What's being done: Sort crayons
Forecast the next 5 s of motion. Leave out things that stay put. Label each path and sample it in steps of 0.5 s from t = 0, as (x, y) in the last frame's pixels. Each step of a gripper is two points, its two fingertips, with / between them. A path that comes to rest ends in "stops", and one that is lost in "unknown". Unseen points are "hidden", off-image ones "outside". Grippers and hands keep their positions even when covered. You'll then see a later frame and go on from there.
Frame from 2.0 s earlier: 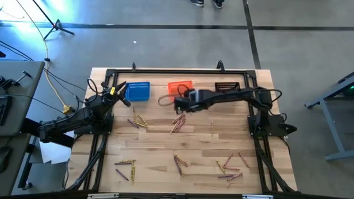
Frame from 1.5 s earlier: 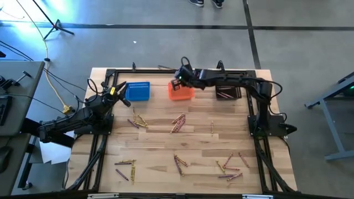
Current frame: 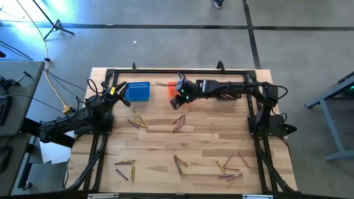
pink crayon: (235, 177) (235, 177) (235, 177) (235, 177) (235, 177) (235, 177) (236, 180) (240, 187) (242, 189) (244, 192) (244, 192)
robot's right gripper: (175, 100)/(177, 99) (178, 125)/(181, 124) (179, 159)/(182, 158) (192, 172)/(194, 170) (219, 178)/(221, 175) (223, 177)/(224, 174) (222, 178)/(223, 175) (222, 177)/(222, 176) (201, 163)/(201, 163) (187, 120)/(187, 119) (177, 95)/(177, 95)

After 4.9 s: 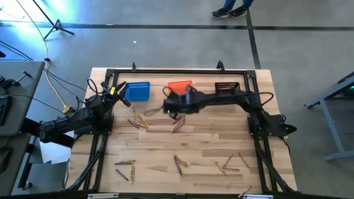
purple crayon: hidden hidden hidden hidden hidden (141, 88) (140, 90) (137, 92) (135, 93) (133, 93) (132, 93)
robot's right gripper: (179, 99)/(179, 98) (175, 88)/(175, 87) (166, 80)/(166, 80) (153, 78)/(153, 78) (142, 82)/(142, 82) (142, 85)/(142, 85) (141, 85)/(142, 83) (146, 78)/(147, 76) (180, 91)/(182, 90) (189, 97)/(191, 96) (193, 110)/(196, 109)

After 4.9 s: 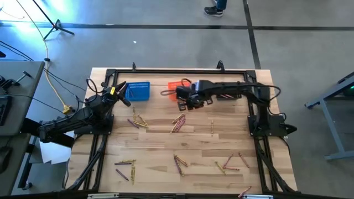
yellow crayon: (212, 128) (212, 128) (212, 128) (212, 128) hidden (195, 85) (188, 83) (182, 82) (180, 83) (178, 90) (175, 92)
robot's right gripper: (191, 107)/(194, 107) (207, 126)/(210, 126) (211, 130)/(214, 131) (212, 129)/(212, 129) (210, 124)/(210, 124) (198, 96)/(198, 96) (186, 84)/(186, 84) (179, 82)/(179, 82) (181, 86)/(181, 85) (179, 89)/(181, 88) (188, 95)/(191, 94)

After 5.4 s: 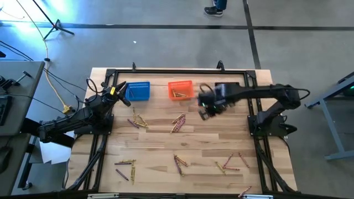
pink crayon: (228, 160) (228, 160) (228, 160) (228, 160) (228, 160) (228, 160) (228, 160) hidden hidden (217, 103) hidden
robot's right gripper: (211, 114)/(214, 112) (223, 150)/(226, 149) (234, 159)/(236, 156) (233, 156)/(231, 153) (230, 161)/(228, 157) (231, 159)/(229, 156) (228, 157)/(227, 155) (227, 156)/(227, 156) (218, 137)/(218, 137) (215, 111)/(215, 111) (222, 95)/(222, 95)

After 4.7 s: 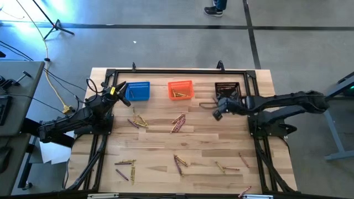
pink crayon: (217, 103) hidden hidden hidden (229, 92) stops
robot's right gripper: (217, 103)/(217, 103) (226, 91)/(226, 91) (231, 87)/(231, 87) (229, 88)/(232, 88) (215, 109)/(218, 108) (216, 140)/(219, 138) (224, 171)/(225, 168) (232, 179)/(231, 175) (232, 171)/(231, 167) (229, 170)/(228, 165) (229, 170)/(228, 166)

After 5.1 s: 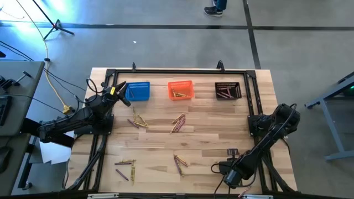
yellow crayon: (220, 167) hidden (214, 171) stops
robot's right gripper: (228, 169)/(228, 165) (229, 165)/(229, 164) (228, 153)/(228, 153) (227, 124)/(227, 124) (234, 94)/(234, 94) (233, 84)/(233, 84) (230, 88)/(230, 88) (227, 89)/(227, 88) (230, 95)/(232, 92) (234, 128)/(236, 126) (240, 152)/(242, 150)

